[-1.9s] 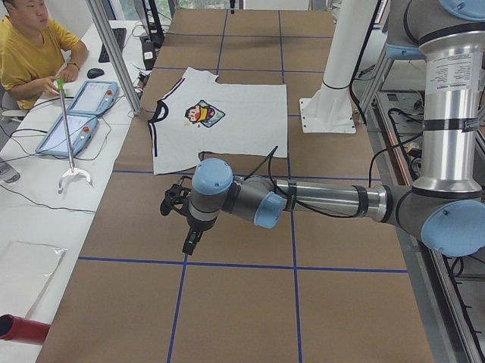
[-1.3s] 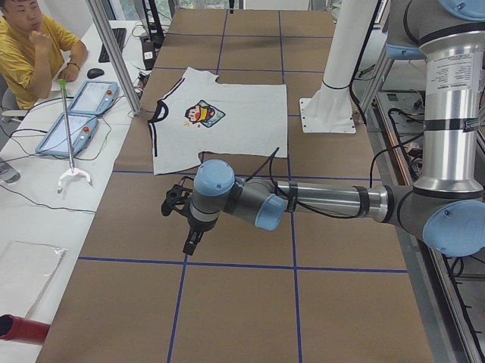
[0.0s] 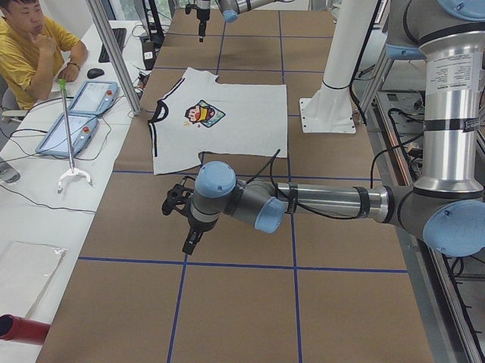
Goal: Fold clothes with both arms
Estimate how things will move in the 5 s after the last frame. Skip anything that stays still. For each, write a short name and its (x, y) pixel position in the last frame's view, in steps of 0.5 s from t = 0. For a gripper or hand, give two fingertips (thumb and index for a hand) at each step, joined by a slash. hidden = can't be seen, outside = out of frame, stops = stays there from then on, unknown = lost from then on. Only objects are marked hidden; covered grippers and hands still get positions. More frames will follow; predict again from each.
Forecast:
hand on the left: (30, 33)/(41, 30) (34, 36)/(41, 33) (36, 37)/(42, 35) (36, 38)/(42, 36) (36, 38)/(42, 36) (36, 38)/(42, 36) (36, 38)/(42, 36) (36, 38)/(42, 36) (37, 38)/(43, 36) (50, 43)/(58, 48) (52, 64)/(57, 69)
robot's right gripper: (202, 43)/(204, 38) (192, 57)/(194, 50) (189, 66)/(191, 59) (188, 69)/(190, 62) (187, 70)/(189, 64) (188, 70)/(190, 65) (188, 71)/(190, 67) (189, 69)/(189, 69) (187, 70)/(187, 70) (184, 81)/(184, 81) (179, 89)/(179, 89)

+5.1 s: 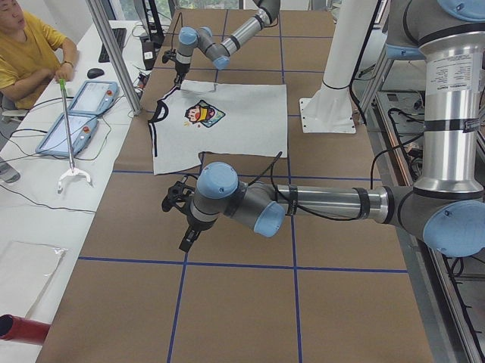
robot's left gripper: (186, 246)/(200, 222) (187, 245)/(201, 221) (186, 239)/(201, 217) (172, 210)/(186, 191) (166, 191)/(172, 171) (163, 176)/(166, 159) (158, 176)/(159, 163) (156, 177)/(157, 164) (157, 178)/(159, 167) (158, 174)/(158, 170) (157, 167)/(157, 167)
robot's right gripper: (179, 90)/(179, 90) (178, 90)/(178, 90) (176, 91)/(178, 87) (176, 85)/(181, 78) (187, 78)/(192, 72) (193, 76)/(198, 70) (195, 76)/(199, 70) (195, 77)/(200, 71) (194, 73)/(198, 68) stops

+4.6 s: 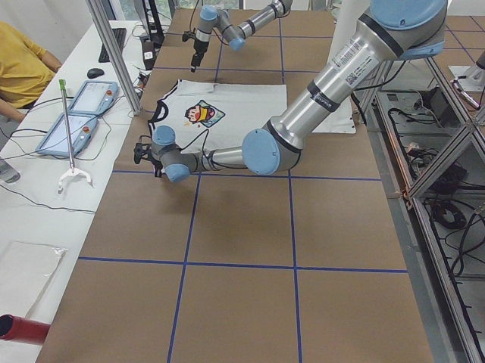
robot's left gripper: (158, 173)/(158, 170) (157, 163)/(157, 162) (161, 144)/(161, 143) (168, 130)/(168, 129) (170, 131)/(170, 125) (178, 119)/(178, 111) (201, 113)/(201, 103) (217, 120)/(218, 108) (220, 128)/(220, 116) stops
robot's right gripper: (193, 73)/(198, 67) (193, 73)/(198, 67) (193, 73)/(198, 67) (193, 73)/(198, 67) (193, 73)/(198, 67) (197, 70)/(202, 65) (217, 70)/(223, 67) (252, 78)/(260, 73) (276, 87)/(284, 81) (280, 87)/(288, 82) (280, 88)/(288, 83)

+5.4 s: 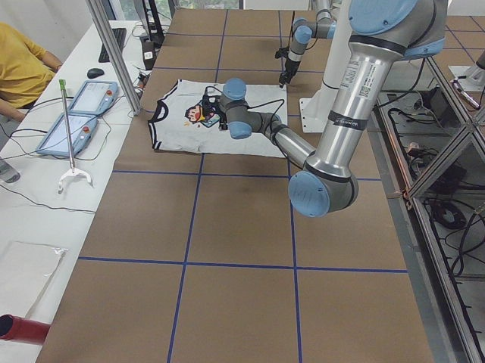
white printed T-shirt: (221, 118) (221, 118) (221, 118) (221, 118) (222, 117) (222, 117) (223, 117) (223, 117) (223, 116) (225, 115) (230, 113)
hand on the left: outside outside outside outside (35, 43)/(45, 48) (36, 43)/(46, 48) (37, 44)/(47, 49) (37, 46)/(48, 51) (38, 48)/(48, 54) stops
robot's left gripper: (220, 128)/(221, 116) (221, 128)/(221, 116) (221, 128)/(221, 116) (230, 129)/(229, 117) (259, 144)/(257, 129) (279, 155)/(275, 138) (287, 157)/(283, 143) (287, 157)/(283, 147) (285, 151)/(285, 151) (289, 143)/(289, 143) (296, 136)/(296, 136)
robot's right gripper: (281, 88)/(287, 84) (282, 88)/(287, 84) (283, 88)/(285, 86) (286, 85)/(286, 85) (286, 82)/(286, 82) (286, 81)/(286, 81) (286, 81)/(286, 81) (286, 81)/(286, 81) (286, 81)/(286, 81) (287, 79)/(287, 79) (293, 75)/(293, 75)

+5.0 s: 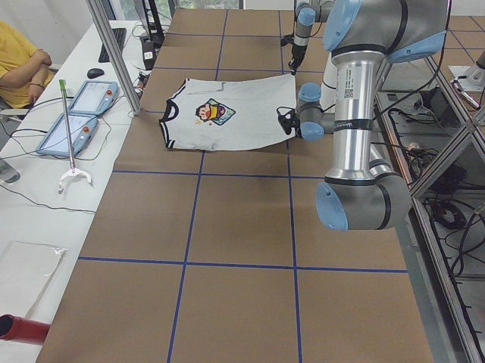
white printed T-shirt: (230, 113) (224, 113) (218, 113) (212, 113) (207, 113) (204, 113) stops
hand on the left: (40, 50)/(50, 57) (40, 50)/(50, 57) (40, 50)/(50, 57) (40, 50)/(50, 57) (40, 50)/(50, 57) (40, 50)/(50, 57) (40, 50)/(50, 57) (40, 50)/(50, 57) (40, 50)/(50, 57) (38, 48)/(47, 54) (10, 28)/(15, 26)
robot's left gripper: (296, 136)/(296, 136) (294, 129)/(294, 128) (259, 120)/(259, 120) (218, 122)/(218, 122) (193, 129)/(193, 128) (182, 133)/(182, 133) (177, 138)/(177, 138) (176, 140)/(176, 140) (176, 140)/(176, 140) (172, 143)/(172, 137) (170, 141)/(169, 132)
robot's right gripper: (293, 75)/(293, 75) (288, 71)/(288, 71) (263, 65)/(263, 65) (233, 65)/(233, 65) (210, 64)/(210, 64) (197, 68)/(197, 68) (193, 72)/(193, 72) (192, 73)/(192, 72) (190, 73)/(190, 73) (188, 75)/(192, 72) (196, 74)/(202, 71)

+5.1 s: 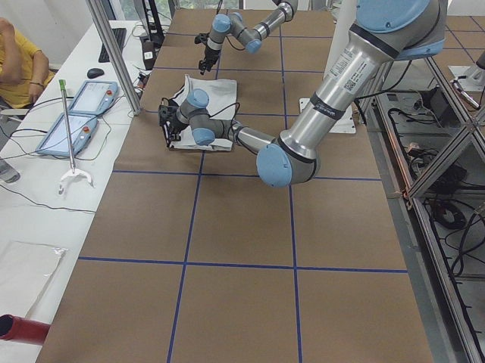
white printed T-shirt: (202, 114) (202, 114) (202, 114) (202, 114) (202, 114) (211, 112) (239, 102) (268, 93) (278, 92) stops
hand on the left: (2, 22)/(5, 17) (2, 22)/(5, 18) (9, 28)/(14, 26) (32, 44)/(41, 48) (40, 50)/(50, 56) stops
robot's left gripper: (169, 140)/(169, 131) (169, 139)/(169, 130) (170, 139)/(169, 131) (170, 139)/(169, 131) (170, 139)/(169, 131) (170, 137)/(169, 128) (173, 127)/(173, 119) (190, 112)/(190, 103) (214, 109)/(212, 99) (244, 120)/(239, 109) (260, 125)/(254, 116)
robot's right gripper: (203, 75)/(208, 72) (220, 79)/(227, 76) (227, 83)/(234, 79) (229, 84)/(236, 80) (232, 83)/(234, 82) (239, 76)/(239, 76) (272, 65)/(272, 65) (314, 66)/(314, 65) (308, 71)/(311, 66) (258, 68)/(268, 64) (237, 60)/(247, 57)

